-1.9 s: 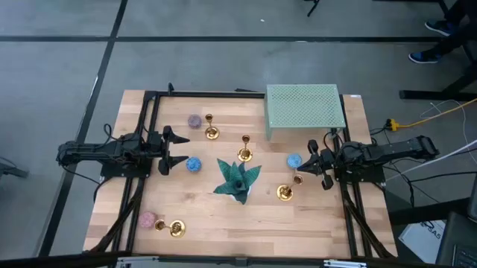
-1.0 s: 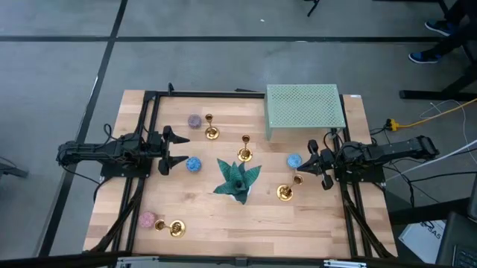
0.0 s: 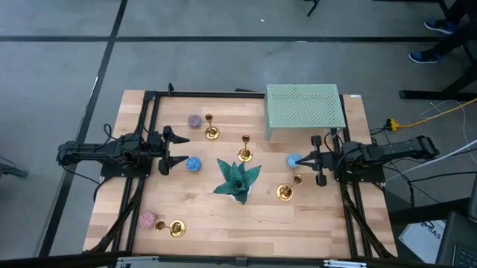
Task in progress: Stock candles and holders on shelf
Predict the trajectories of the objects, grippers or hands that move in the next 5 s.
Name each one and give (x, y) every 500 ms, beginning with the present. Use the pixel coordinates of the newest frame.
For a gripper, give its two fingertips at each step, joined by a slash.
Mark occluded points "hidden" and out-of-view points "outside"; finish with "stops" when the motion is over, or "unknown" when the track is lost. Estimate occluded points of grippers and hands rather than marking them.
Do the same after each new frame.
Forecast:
tall gold candle holder: (290, 188) (290, 188) (290, 188) (290, 188) (290, 188) (290, 188) (290, 188) (290, 188) (290, 188) (291, 183) (288, 150)
robot's right gripper: (296, 163)/(295, 163) (296, 164)/(296, 164) (296, 154)/(296, 153) (301, 172)/(301, 172) (308, 185)/(308, 184) (320, 200)/(320, 199) (312, 196)/(307, 190) (295, 191)/(291, 182) (292, 190)/(290, 184) (289, 183)/(289, 181) (292, 141)/(291, 139)

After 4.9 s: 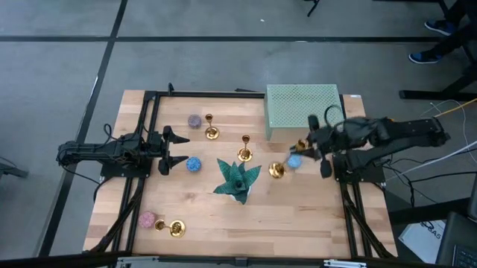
tall gold candle holder: (288, 159) (285, 115) (297, 81) (323, 76) (321, 74) (313, 73) (290, 75) (285, 77) stops
robot's right gripper: (291, 151)/(290, 149) (288, 106)/(288, 103) (299, 72)/(300, 69) (324, 64)/(326, 62) (328, 62)/(330, 61) (316, 61)/(318, 60) (289, 66)/(290, 64) (286, 65)/(287, 64) (285, 65)/(287, 63) (283, 69)/(288, 63) (291, 72)/(296, 66)

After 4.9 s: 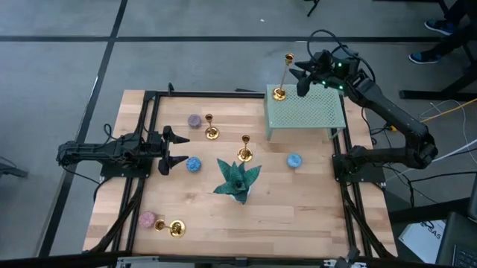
short gold candle holder: (245, 149) (245, 149) (245, 149) (245, 149) (245, 149) (245, 149) (243, 150) (242, 150) (250, 138) (259, 124) (268, 110)
robot's right gripper: (290, 70)/(295, 64) (291, 84)/(295, 77) (284, 99)/(286, 91) (274, 114)/(274, 106) (262, 137)/(261, 130) (248, 146)/(248, 139) (243, 148)/(243, 141) (240, 147)/(240, 142) (240, 145)/(241, 143) (245, 119)/(245, 117) (266, 105)/(266, 102)

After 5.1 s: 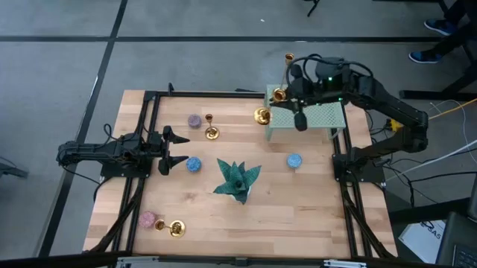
short gold candle holder: (270, 107) (284, 100) (296, 93) (299, 88) (302, 84) stops
robot's right gripper: (271, 104)/(271, 102) (291, 101)/(291, 99) (298, 86)/(298, 84) (303, 74)/(305, 73) (303, 74)/(305, 73) (303, 74)/(306, 72) (304, 79)/(313, 73) (306, 91)/(312, 85) (290, 109)/(294, 101) (262, 111)/(265, 102) (239, 120)/(240, 111)

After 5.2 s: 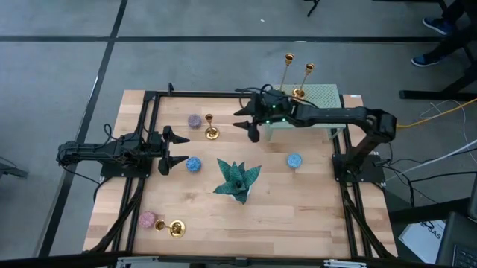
robot's left gripper: (190, 141)/(189, 157) (190, 141)/(189, 157) (190, 141)/(189, 157) (190, 141)/(189, 156) (190, 141)/(188, 155) (190, 149)/(185, 165) (187, 166)/(176, 182) (175, 182)/(160, 195) (173, 210)/(157, 221) (179, 228)/(164, 239) (178, 233)/(174, 237)
robot's right gripper: (233, 124)/(234, 114) (231, 125)/(232, 116) (230, 128)/(231, 119) (229, 128)/(231, 119) (229, 128)/(231, 119) (229, 127)/(231, 118) (229, 126)/(232, 117) (229, 126)/(231, 117) (231, 128)/(233, 119) (231, 132)/(233, 123) (231, 135)/(232, 126)

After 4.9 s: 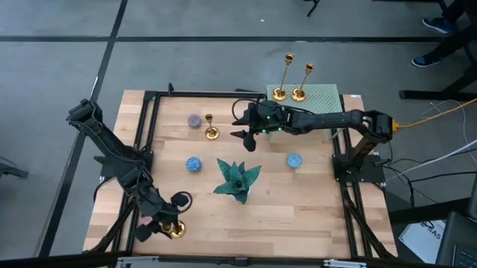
tall gold candle holder: (173, 229) (186, 200) (199, 172) (206, 137) (224, 120) (236, 117) (239, 118) (248, 114) (276, 103) (302, 92) (319, 86)
robot's left gripper: (179, 232)/(172, 238) (184, 223)/(184, 224) (203, 162)/(203, 163) (212, 127)/(212, 127) (229, 109)/(229, 109) (240, 108)/(240, 109) (243, 106)/(243, 107) (233, 95)/(235, 101) (218, 89)/(221, 97) stops
robot's right gripper: (231, 134)/(232, 125) (230, 145)/(230, 135) (234, 139)/(233, 129) (230, 128)/(229, 118) (230, 122)/(231, 113) (231, 118)/(232, 109) (231, 115)/(231, 115) (238, 113)/(238, 112) (273, 93)/(273, 92) (298, 89)/(298, 88) (323, 79)/(324, 78)

